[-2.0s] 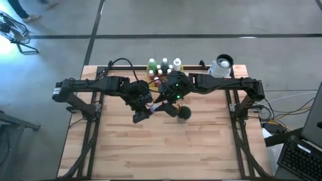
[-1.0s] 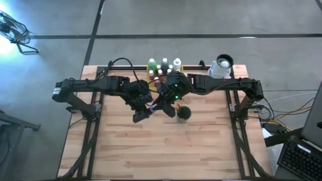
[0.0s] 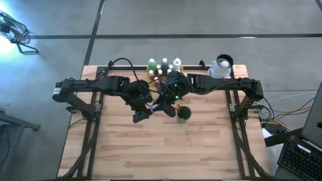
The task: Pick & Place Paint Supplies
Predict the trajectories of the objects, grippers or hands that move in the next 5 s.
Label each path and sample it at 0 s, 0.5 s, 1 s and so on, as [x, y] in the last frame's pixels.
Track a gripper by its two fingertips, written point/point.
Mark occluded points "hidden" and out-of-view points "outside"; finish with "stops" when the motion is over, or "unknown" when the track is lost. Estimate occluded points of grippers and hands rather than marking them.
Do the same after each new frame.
small purple paint bottle with white cap: [151, 110] [151, 110] [151, 110] [154, 110] [168, 91] hidden hidden hidden [171, 77] [171, 78] [170, 79]
robot's left gripper: [148, 113]/[148, 117] [148, 114]/[148, 117] [148, 114]/[148, 117] [146, 111]/[147, 117] [134, 80]/[140, 88] [110, 64]/[119, 69] [108, 67]/[117, 71] [106, 71]/[115, 74] [110, 76]/[118, 81] [111, 80]/[119, 85] [111, 83]/[118, 88]
robot's right gripper: [154, 110]/[153, 106] [154, 110]/[154, 106] [154, 110]/[154, 106] [159, 108]/[159, 105] [175, 91]/[176, 88] [175, 80]/[178, 79] [171, 76]/[174, 75] [169, 76]/[172, 75] [171, 77]/[174, 76] [170, 77]/[174, 77] [170, 79]/[173, 78]

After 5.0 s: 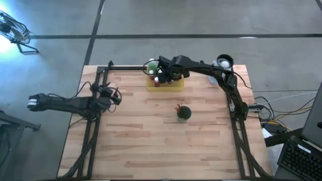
robot's right gripper: [170, 79]/[173, 78] [170, 79]/[173, 79] [170, 81]/[173, 80] [170, 79]/[173, 79] [171, 80]/[174, 80] [170, 80]/[173, 79] [170, 80]/[174, 79] [170, 81]/[173, 80] [169, 81]/[174, 80] [171, 76]/[175, 75] [179, 65]/[181, 63]

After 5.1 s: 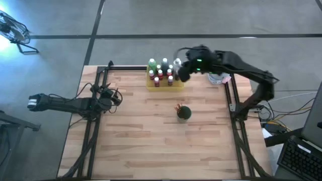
robot's left gripper: [111, 84]/[118, 89] [111, 84]/[118, 89] [111, 84]/[118, 89] [111, 84]/[118, 89] [111, 84]/[118, 89] [111, 84]/[118, 89] [110, 83]/[117, 88] [106, 81]/[114, 84] [117, 86]/[122, 91] [126, 96]/[128, 103] [128, 101]/[128, 109]
robot's right gripper: [182, 65]/[183, 64] [206, 57]/[206, 56] [212, 66]/[212, 66] [212, 87]/[212, 87] [209, 93]/[209, 93] [204, 97]/[204, 97] stops

